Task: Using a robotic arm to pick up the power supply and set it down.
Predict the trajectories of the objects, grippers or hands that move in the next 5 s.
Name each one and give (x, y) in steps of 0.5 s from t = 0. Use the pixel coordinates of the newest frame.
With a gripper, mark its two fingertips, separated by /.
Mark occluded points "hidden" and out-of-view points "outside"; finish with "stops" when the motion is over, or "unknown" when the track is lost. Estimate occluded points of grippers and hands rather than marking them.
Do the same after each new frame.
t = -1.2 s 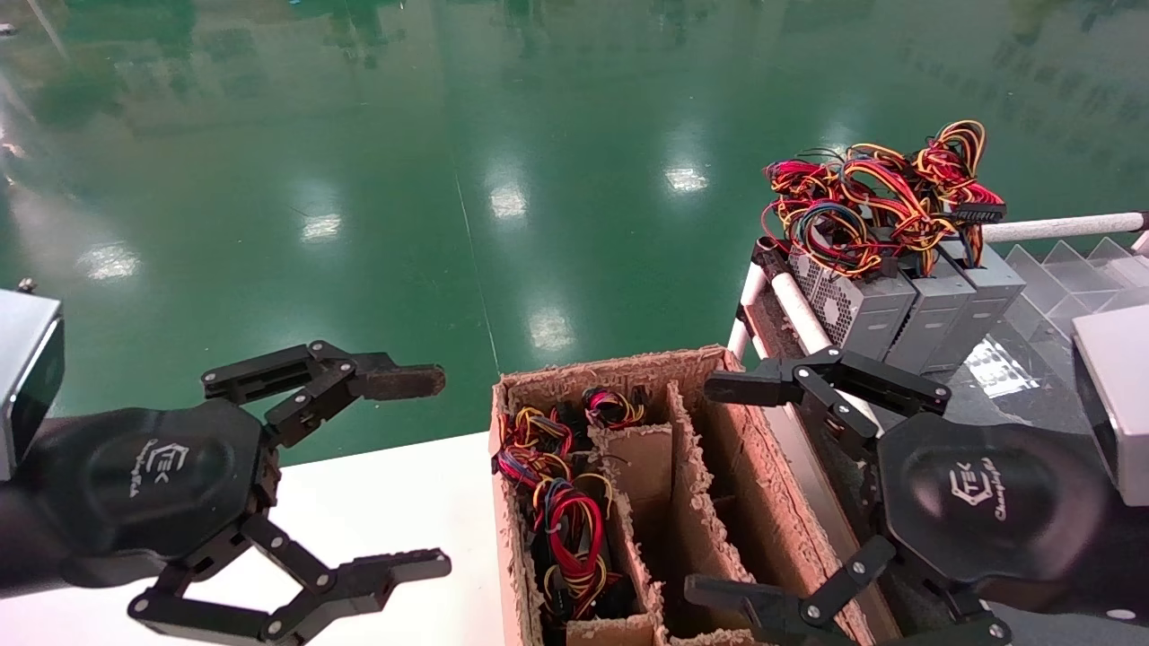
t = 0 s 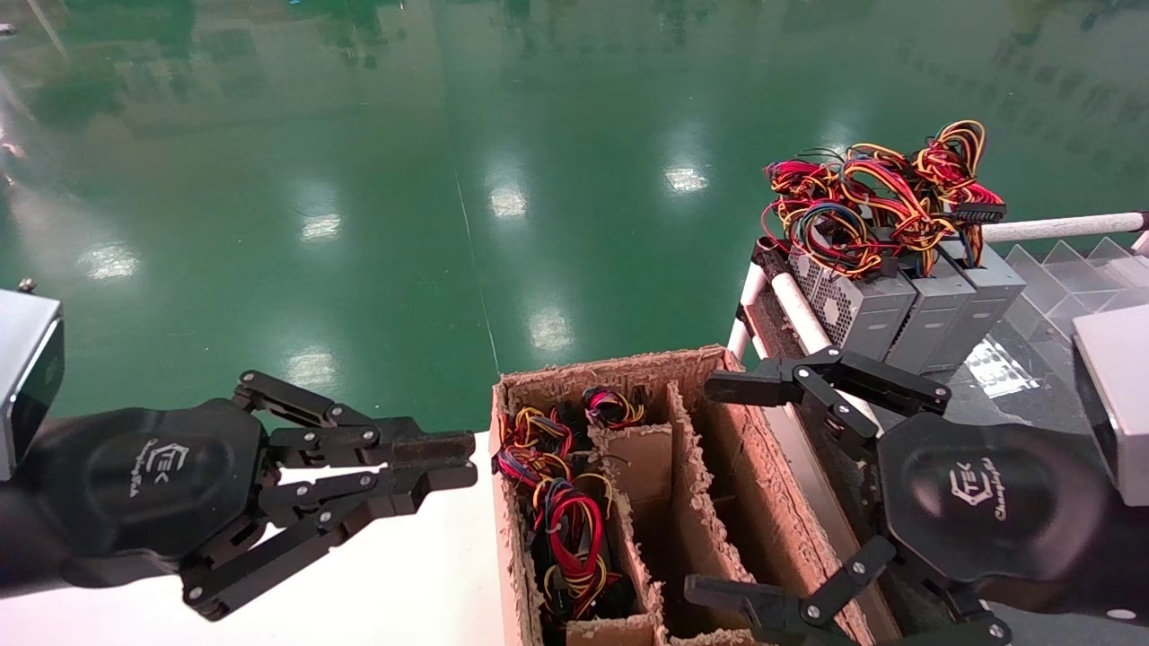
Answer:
gray power supply with colored cables: (582, 574) (582, 574) (582, 574) (582, 574) (582, 574) (582, 574) (583, 572) (584, 568) (597, 539) (679, 432) (855, 333)
robot's left gripper: (474, 484)/(474, 439) (476, 467)/(476, 455) (474, 483)/(474, 440) (462, 526)/(463, 406) (442, 562)/(446, 383) (434, 574)/(440, 376) stops
robot's right gripper: (693, 585)/(703, 423) (693, 585)/(703, 423) (695, 580)/(706, 423) (668, 556)/(689, 447) (583, 560)/(610, 479) (563, 573)/(584, 509) (570, 563)/(580, 531) (568, 540)/(571, 531) (581, 457)/(583, 452) (685, 288)/(687, 284) (908, 177)/(912, 172)

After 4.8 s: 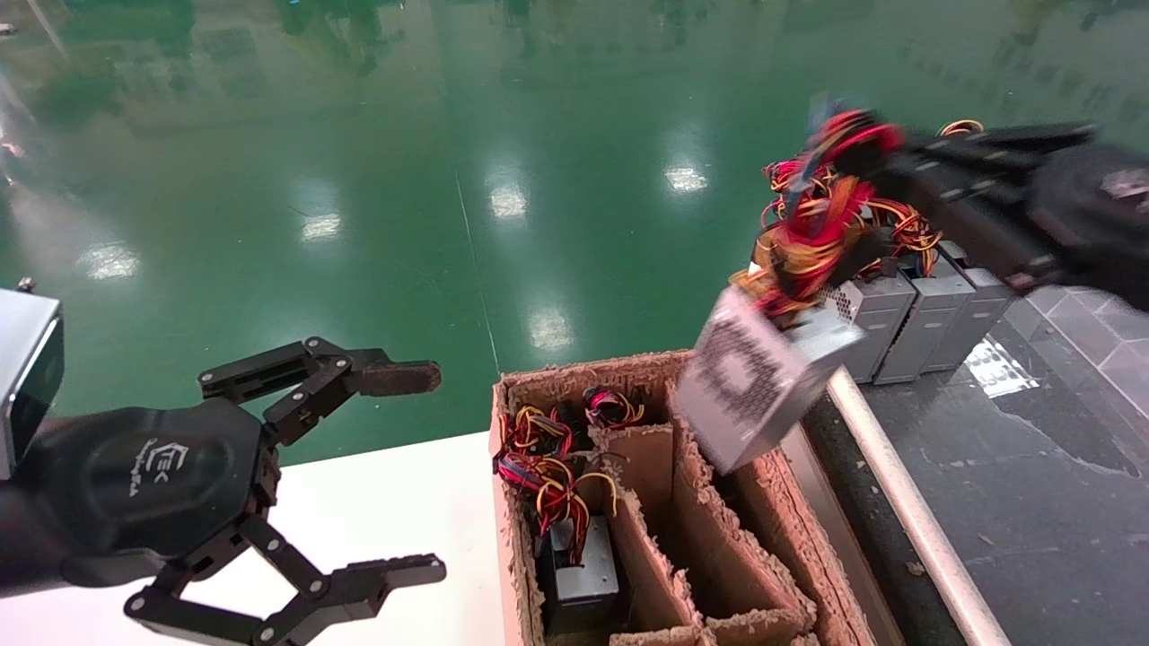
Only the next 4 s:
gray power supply with colored cables: (777, 332) (972, 335) (977, 333) (935, 331) (901, 329) stops
robot's right gripper: (814, 197)/(817, 192) (1012, 188)/(1016, 184) (985, 225)/(989, 221) (933, 225)/(936, 221) (922, 234)/(931, 227) (927, 213)/(956, 186) (892, 215)/(942, 162) (830, 271)/(876, 197) (765, 363)/(798, 268)

